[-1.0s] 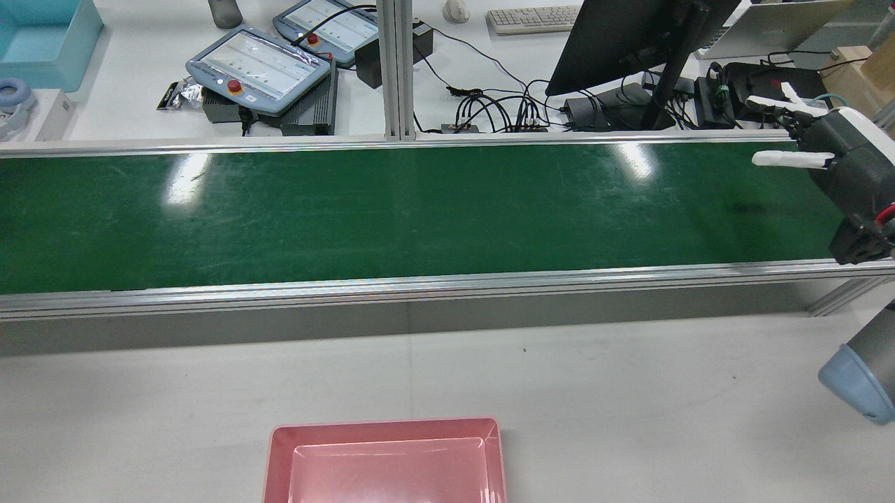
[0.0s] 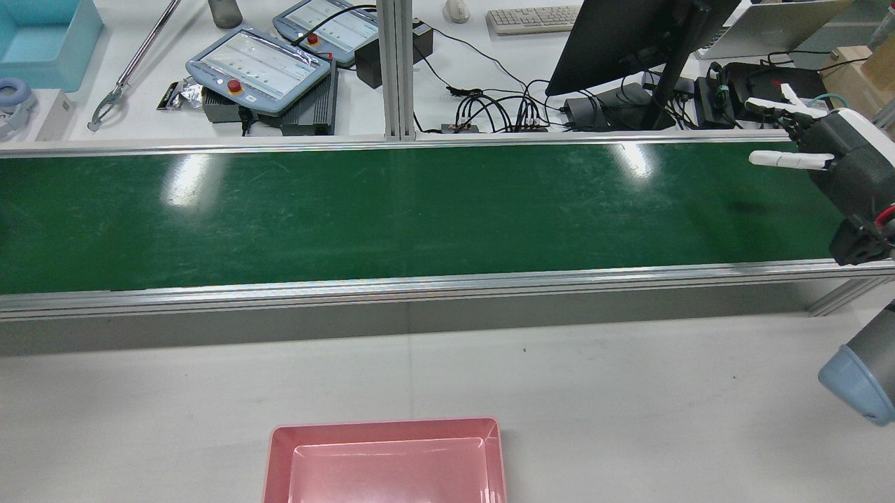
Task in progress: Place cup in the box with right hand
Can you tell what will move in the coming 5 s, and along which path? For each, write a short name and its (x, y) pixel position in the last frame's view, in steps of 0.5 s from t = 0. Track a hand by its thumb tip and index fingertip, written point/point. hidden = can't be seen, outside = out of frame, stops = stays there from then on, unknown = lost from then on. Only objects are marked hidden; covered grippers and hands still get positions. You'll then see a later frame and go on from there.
blue plastic cup: hidden (46, 172) (118, 169) (203, 166) (288, 164) (374, 162) (460, 160) (540, 158) (615, 157) (690, 155) (748, 151)
five-fingered robot hand: (751, 158)/(748, 101) (758, 164)/(747, 102) (759, 166)/(747, 102) (758, 167)/(746, 103) (755, 170)/(743, 107) (749, 172)/(738, 108) (742, 173)/(729, 105) (743, 173)/(726, 106) (739, 176)/(722, 110) (735, 179)/(719, 113) (727, 168)/(721, 116)

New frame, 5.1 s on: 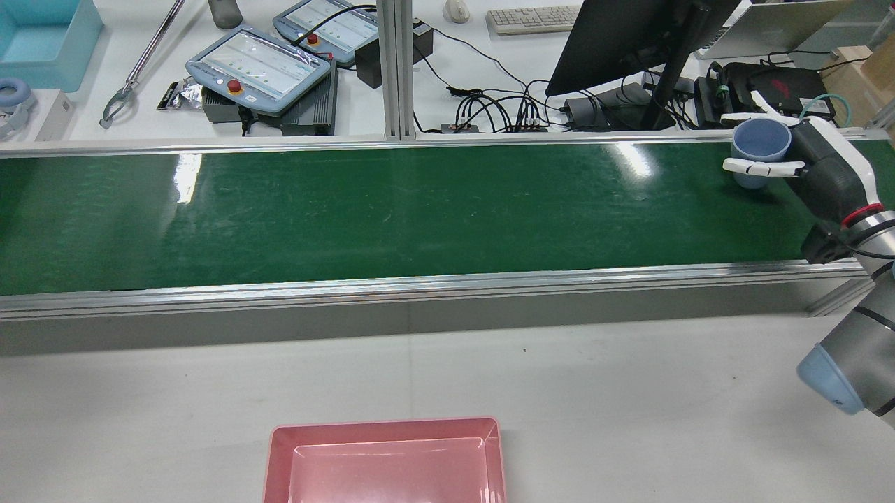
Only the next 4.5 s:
blue plastic cup: (759, 149) (763, 129) (698, 171) (588, 251) (484, 385) (459, 449) (454, 474) (450, 497) hidden hidden
five-fingered robot hand: (724, 163)/(722, 116) (737, 158)/(727, 122) (675, 209)/(655, 170) (562, 296)/(534, 247) (460, 436)/(421, 381) (464, 500)/(382, 421) (487, 502)/(368, 404) (490, 478)/(388, 358) (553, 356)/(487, 218) (724, 175)/(701, 83)

